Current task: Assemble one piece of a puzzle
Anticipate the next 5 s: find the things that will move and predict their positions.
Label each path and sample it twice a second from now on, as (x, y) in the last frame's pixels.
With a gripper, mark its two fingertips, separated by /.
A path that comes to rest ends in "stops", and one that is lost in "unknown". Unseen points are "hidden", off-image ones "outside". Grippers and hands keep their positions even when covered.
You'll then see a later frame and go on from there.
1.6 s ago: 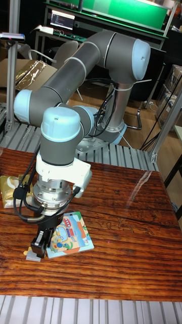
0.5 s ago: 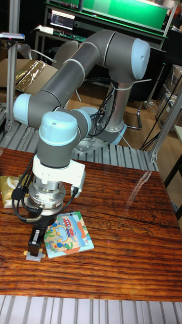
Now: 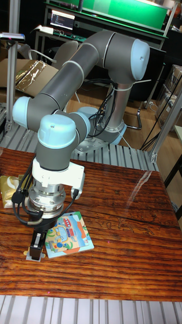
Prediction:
grey and yellow puzzle piece: (34, 254) (34, 254) (34, 254) (34, 254) (35, 253) (35, 252) (36, 251) (36, 250) (36, 249) (35, 248) (35, 246)
black two-finger gripper: (36, 259)/(39, 244) (37, 260)/(40, 246) (38, 262)/(41, 247) (39, 261)/(41, 247) (39, 261)/(41, 247) (39, 259)/(42, 247) (40, 258)/(42, 246) (40, 257)/(42, 245) (40, 257)/(42, 245) (39, 255)/(42, 243) (39, 253)/(42, 241)

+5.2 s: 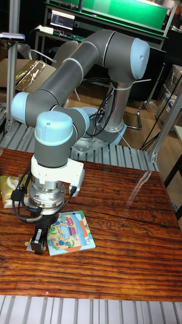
grey and yellow puzzle piece: (35, 245) (35, 240) (38, 235) (40, 235) (43, 235) (45, 235) (48, 234) (52, 234) (55, 233) (56, 233) (57, 233)
black two-finger gripper: (39, 253)/(42, 241) (38, 247)/(42, 235) (39, 243)/(47, 234) (38, 243)/(48, 235) (37, 242)/(50, 237) (37, 242)/(51, 238) (41, 241)/(55, 238) (44, 240)/(58, 238) (48, 240)/(62, 238) (49, 239)/(63, 238) (50, 239)/(63, 238)

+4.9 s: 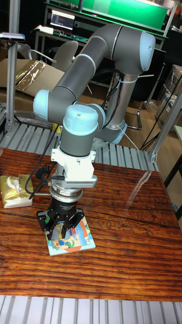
black two-finger gripper: (49, 239)/(63, 238) (50, 239)/(64, 238) (51, 239)/(64, 238) (51, 239)/(64, 238) (51, 239)/(64, 238) (51, 239)/(64, 238) (50, 239)/(64, 237) (49, 238)/(63, 236) (48, 237)/(62, 235) (47, 235)/(56, 233) (46, 234)/(54, 233)

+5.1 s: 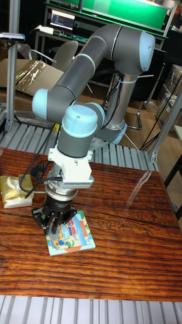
black two-finger gripper: (46, 234)/(54, 233) (44, 235)/(51, 234) (41, 235)/(48, 234) (40, 235)/(47, 234) (40, 236)/(48, 235) (41, 237)/(49, 236) (42, 237)/(50, 236) (42, 236)/(50, 235) (45, 235)/(53, 234) (47, 234)/(55, 233) (50, 233)/(57, 233)

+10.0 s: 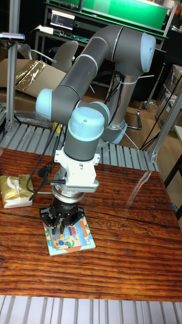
black two-finger gripper: (54, 234)/(61, 233) (53, 235)/(61, 235) (52, 236)/(60, 236) (52, 236)/(59, 237) (53, 236)/(59, 236) (55, 236)/(59, 236) (56, 236)/(59, 237) (56, 238)/(59, 238) (57, 240)/(59, 240) stops

